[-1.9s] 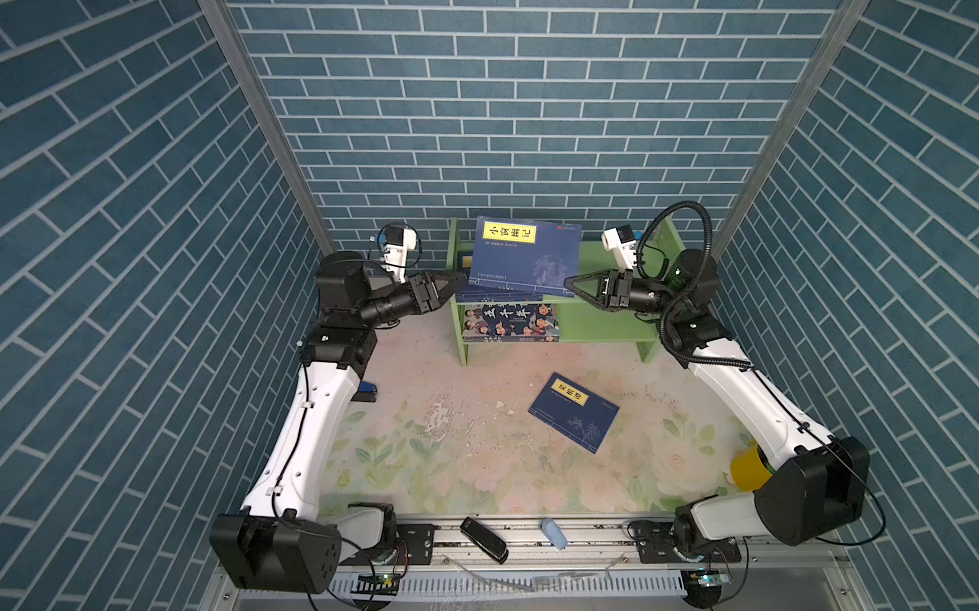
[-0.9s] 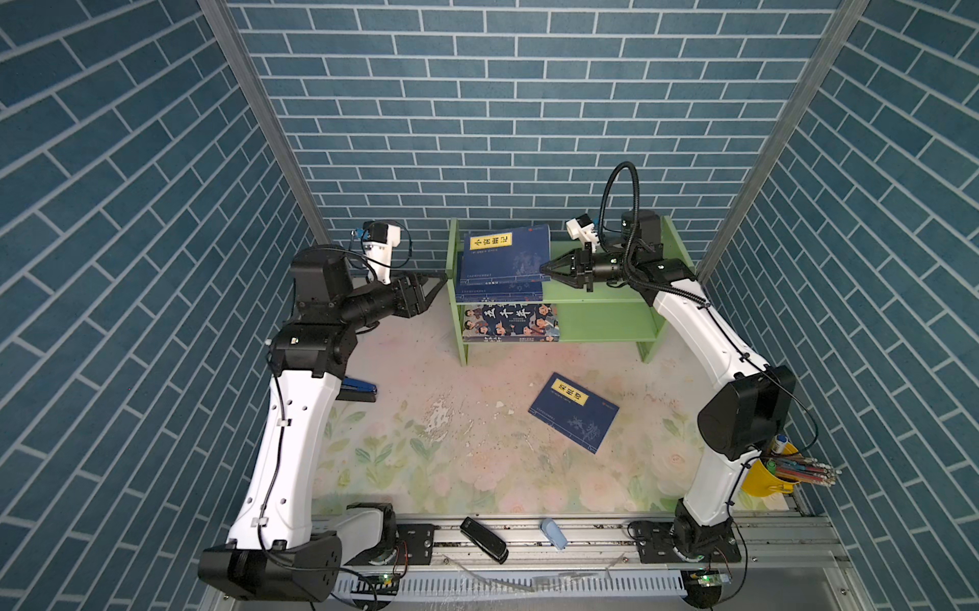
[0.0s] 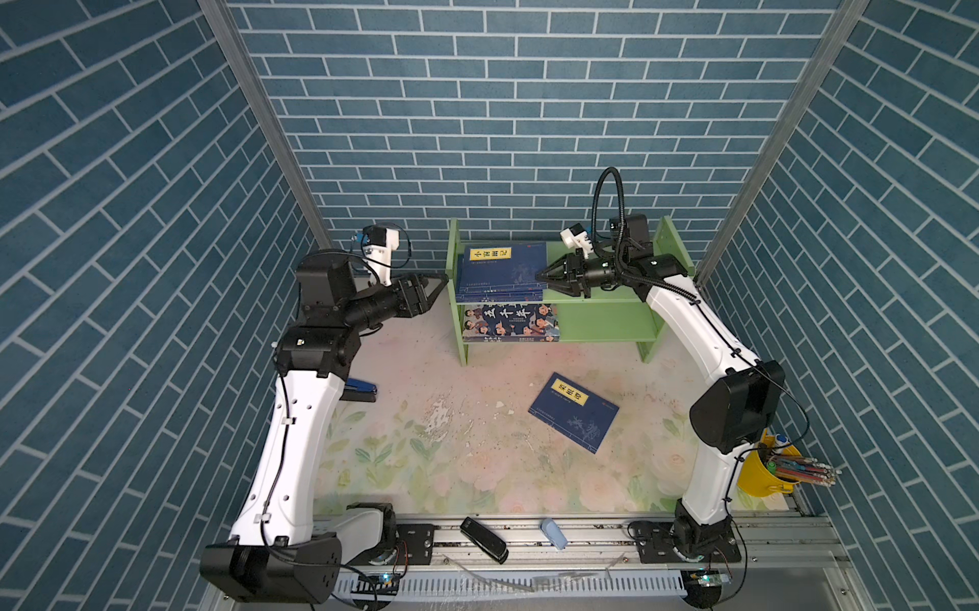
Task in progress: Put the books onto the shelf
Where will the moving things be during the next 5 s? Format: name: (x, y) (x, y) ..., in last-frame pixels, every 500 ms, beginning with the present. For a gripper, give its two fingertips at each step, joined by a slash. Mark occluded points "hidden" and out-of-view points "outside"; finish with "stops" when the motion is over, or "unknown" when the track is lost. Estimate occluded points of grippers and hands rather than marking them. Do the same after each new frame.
robot's left gripper: (427, 279)/(446, 277) (428, 283)/(447, 280) (428, 283)/(447, 281) (428, 285)/(448, 283) (428, 286)/(449, 284) (428, 285)/(448, 284) (420, 288)/(445, 293) (425, 296)/(449, 304) stops

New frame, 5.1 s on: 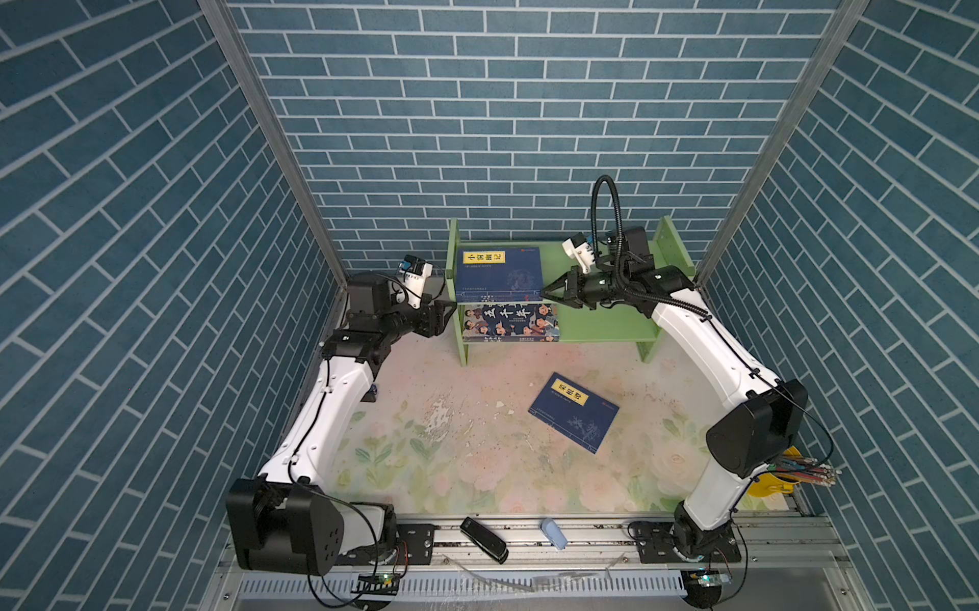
robot's left gripper: (432, 297)/(456, 305) (433, 296)/(456, 303) (433, 296)/(456, 303) (433, 295)/(456, 301) (433, 295)/(456, 301) (432, 291)/(456, 298) (430, 292)/(454, 300) (449, 328)/(472, 335) (464, 361)/(483, 364) (459, 380)/(481, 379) (455, 382)/(479, 380)
robot's right gripper: (540, 294)/(541, 294) (538, 295)/(539, 295) (533, 301)/(533, 301) (533, 302)/(533, 302) (532, 302)/(532, 302) (532, 301)/(534, 302) (547, 285)/(551, 286) (591, 343)/(601, 345) (606, 397)/(620, 401) stops

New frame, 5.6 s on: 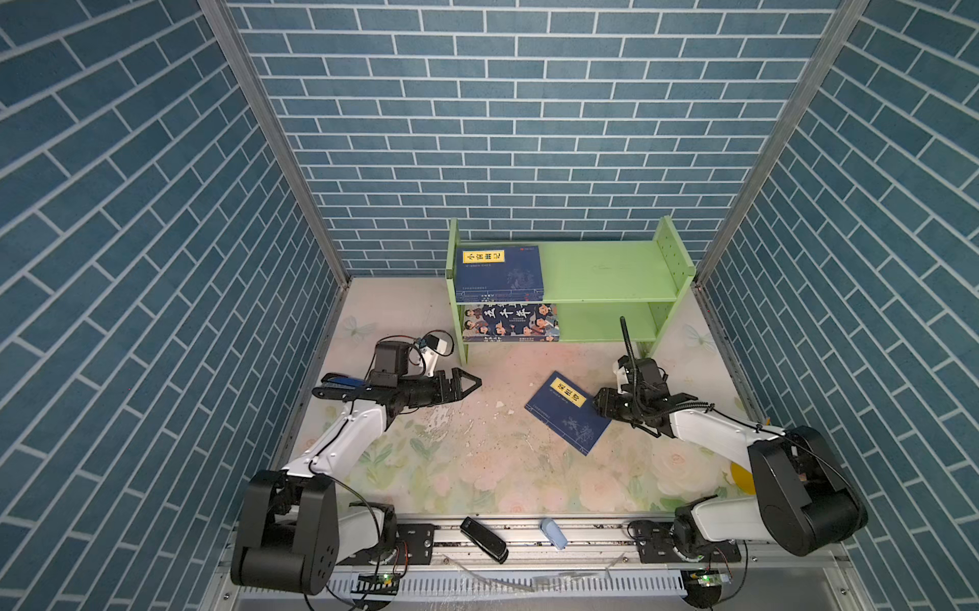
dark blue book with three-character yellow label: (571, 411) (548, 409) (548, 409) (542, 411) (520, 416) (512, 419) (503, 422) (506, 419) (505, 414) stops
robot's left gripper: (458, 388)/(481, 383) (456, 393)/(479, 385) (454, 397)/(478, 388) (452, 398)/(477, 388) (456, 408)/(480, 397) (465, 419)/(490, 410) (475, 425)/(500, 418) (479, 423)/(503, 418) (479, 423)/(503, 418) (468, 414)/(494, 413) (463, 397)/(483, 393)
robot's right gripper: (591, 404)/(608, 407) (569, 421)/(586, 422) (573, 409)/(590, 412) (557, 403)/(571, 405) (524, 411)/(536, 410) (527, 420)/(539, 421) (520, 422)/(532, 423) (521, 425)/(530, 427) (523, 422)/(525, 422) (523, 418)/(525, 419) (522, 413)/(524, 413)

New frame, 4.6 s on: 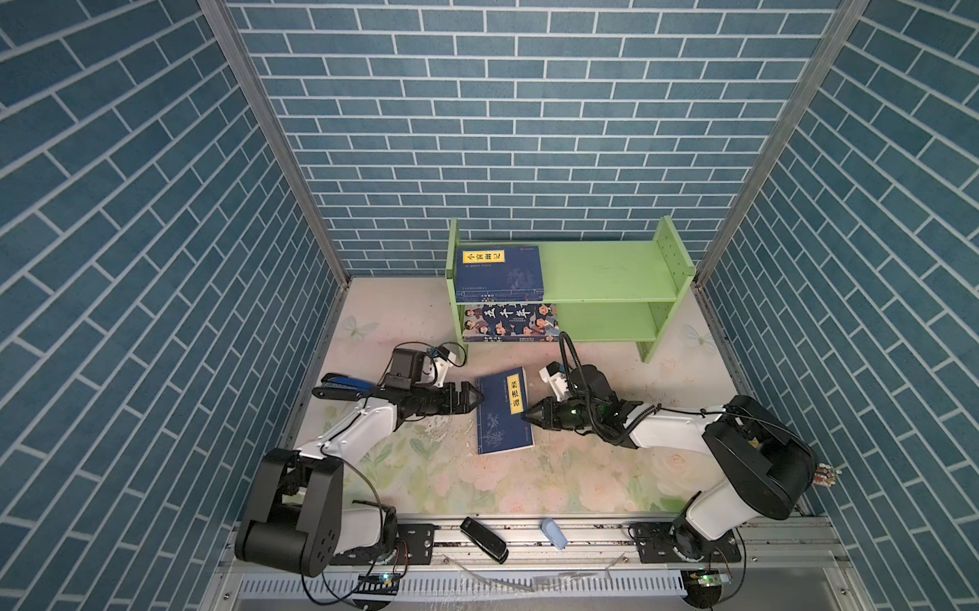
dark blue book with three-character yellow label: (503, 409) (501, 406) (497, 400) (496, 397) (498, 380) (501, 331) (504, 282) (504, 269) (503, 267) (521, 272) (543, 285)
robot's left gripper: (457, 402)/(484, 399) (465, 396)/(483, 392) (472, 390)/(483, 386) (478, 378)/(480, 377) (483, 360)/(484, 360) (484, 313)/(486, 314) (480, 257)/(482, 256) (477, 243)/(478, 241) (477, 251)/(478, 249) (479, 257)/(480, 255) (476, 294)/(486, 295)
robot's right gripper: (522, 417)/(524, 417) (523, 411)/(524, 411) (519, 406)/(521, 406) (518, 405)/(519, 405) (546, 383)/(556, 383) (585, 358)/(600, 354) (562, 334)/(571, 332) (537, 327)/(540, 323) (520, 311)/(522, 310) (517, 302)/(517, 302) (568, 312)/(568, 312)

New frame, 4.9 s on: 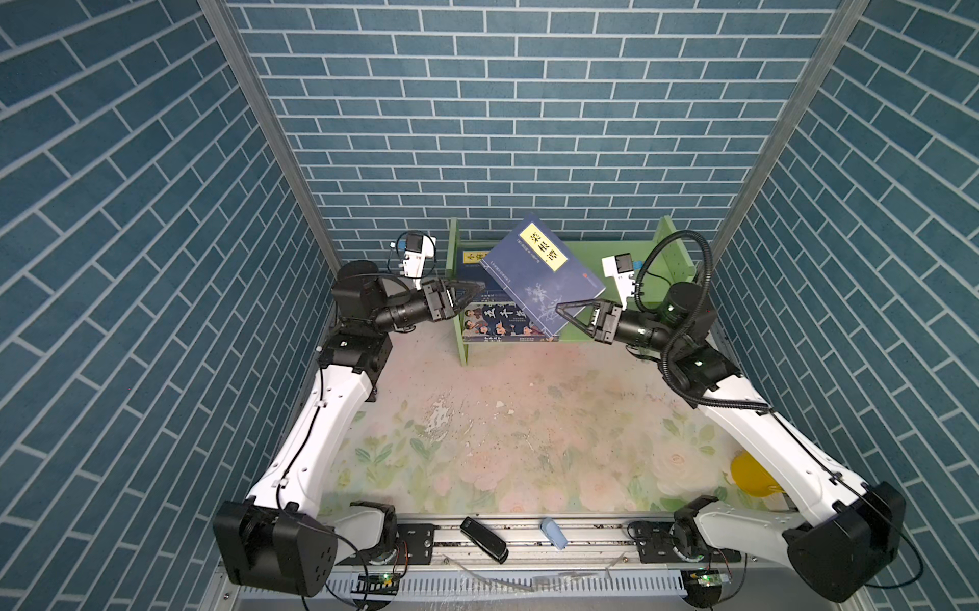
dark blue book with three-character yellow label: (541, 276) (549, 318) (540, 327) (539, 315) (540, 293) (543, 265) (537, 260) (525, 269) (513, 270) stops
robot's left gripper: (474, 287)/(484, 285) (485, 310)/(489, 314) (509, 323)/(509, 323) (508, 314)/(508, 315) (506, 303)/(507, 303) (460, 290)/(468, 289) (452, 286)/(461, 287) (454, 281)/(462, 283) (455, 276)/(463, 278) (459, 277)/(468, 278) (455, 283)/(468, 287)
robot's right gripper: (557, 308)/(558, 307) (577, 344)/(577, 344) (571, 350)/(571, 350) (572, 348)/(572, 346) (567, 324)/(567, 324) (570, 288)/(570, 289) (566, 278)/(566, 280) (555, 282)/(555, 283) (542, 280)/(543, 282) (538, 277)/(540, 281) (541, 272)/(550, 280)

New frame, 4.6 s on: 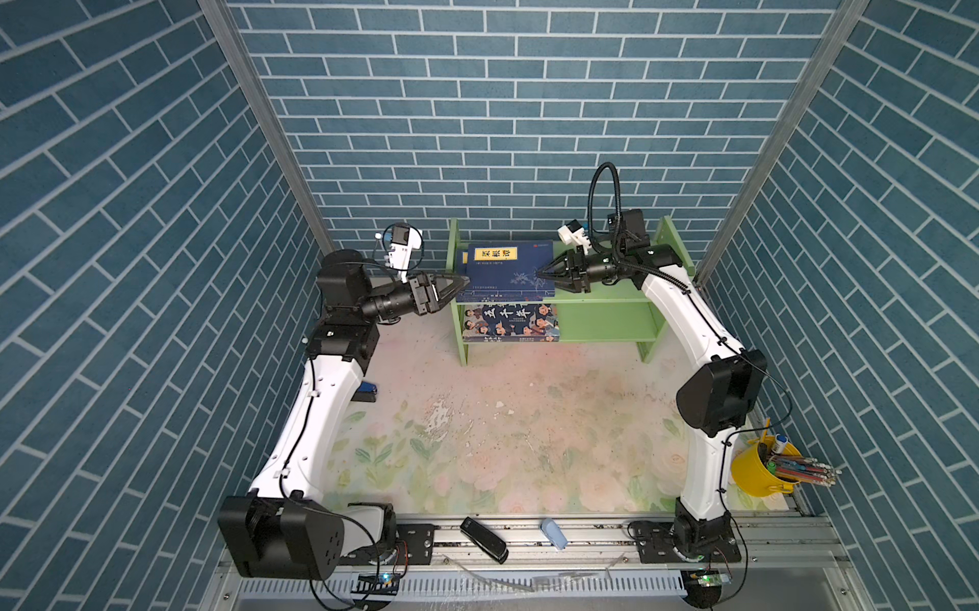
robot's left gripper: (460, 278)/(469, 279) (454, 284)/(468, 289) (441, 295)/(463, 309) (443, 301)/(465, 317) (446, 297)/(469, 312) (448, 294)/(470, 308) (446, 293)/(469, 306) (442, 292)/(466, 302) stops
robot's right gripper: (538, 274)/(541, 280) (543, 273)/(553, 280) (551, 267)/(561, 272) (551, 262)/(558, 265) (547, 269)/(554, 271) (546, 271)/(549, 272) (540, 270)/(543, 271) (537, 269)/(540, 270) (535, 263)/(539, 264) (534, 264)/(541, 266) (544, 259)/(552, 260)

